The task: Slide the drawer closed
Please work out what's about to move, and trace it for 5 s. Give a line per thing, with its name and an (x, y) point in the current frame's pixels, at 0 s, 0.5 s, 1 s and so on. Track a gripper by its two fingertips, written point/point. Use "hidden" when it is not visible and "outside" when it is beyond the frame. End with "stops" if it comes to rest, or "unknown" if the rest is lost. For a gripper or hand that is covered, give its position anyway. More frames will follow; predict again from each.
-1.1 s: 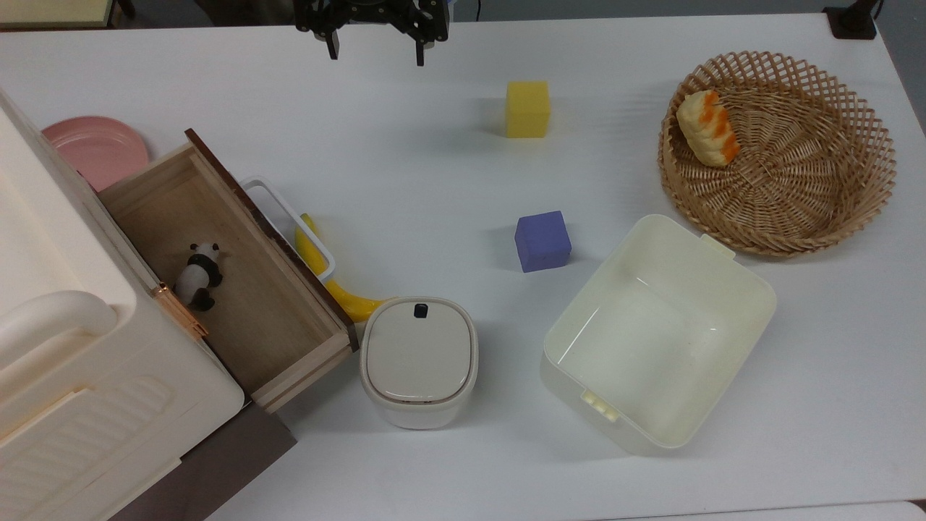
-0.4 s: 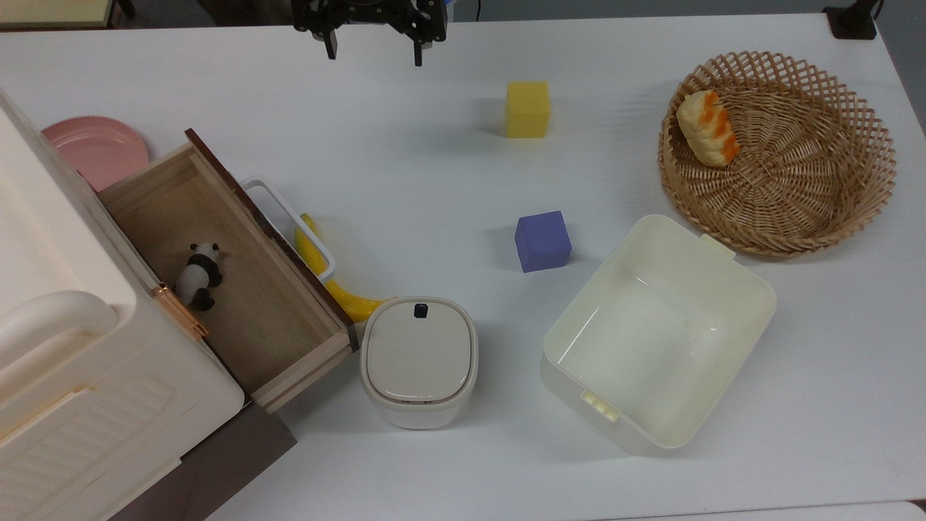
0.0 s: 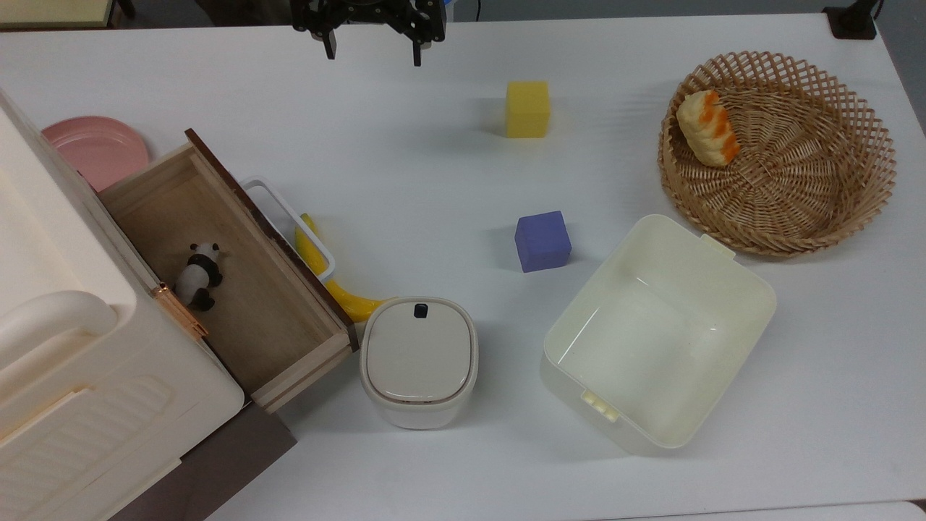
wooden drawer with white handle: (211, 281) (211, 281) (211, 281) (211, 281) (211, 281) (211, 281) (210, 281) (191, 294) (132, 330) (112, 344) (108, 347)
toy panda: (200, 276) (200, 276) (200, 276) (200, 276) (200, 276) (200, 276) (198, 276) (177, 291) hidden hidden hidden
cream and brown cabinet: (72, 369) (72, 369) (72, 369) (72, 369) (72, 369) (72, 369) (72, 369) (64, 381) stops
gripper: (336, 53)/(415, 59) (336, 53)/(414, 59) (340, 46)/(412, 70) (355, 49)/(406, 96) (371, 106)/(418, 151) (354, 170)/(397, 214) (297, 206)/(334, 251) (281, 218)/(319, 264) (213, 246)/(248, 294) (187, 254)/(222, 301) (176, 250)/(216, 296)

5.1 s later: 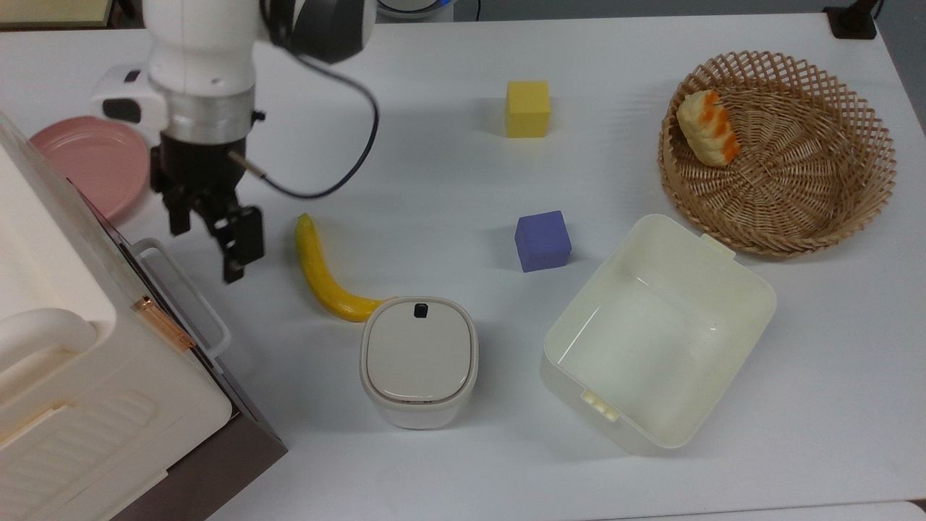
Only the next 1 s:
gripper: (181, 239)/(227, 283) (276, 157)/(341, 191) (304, 105)/(378, 122)

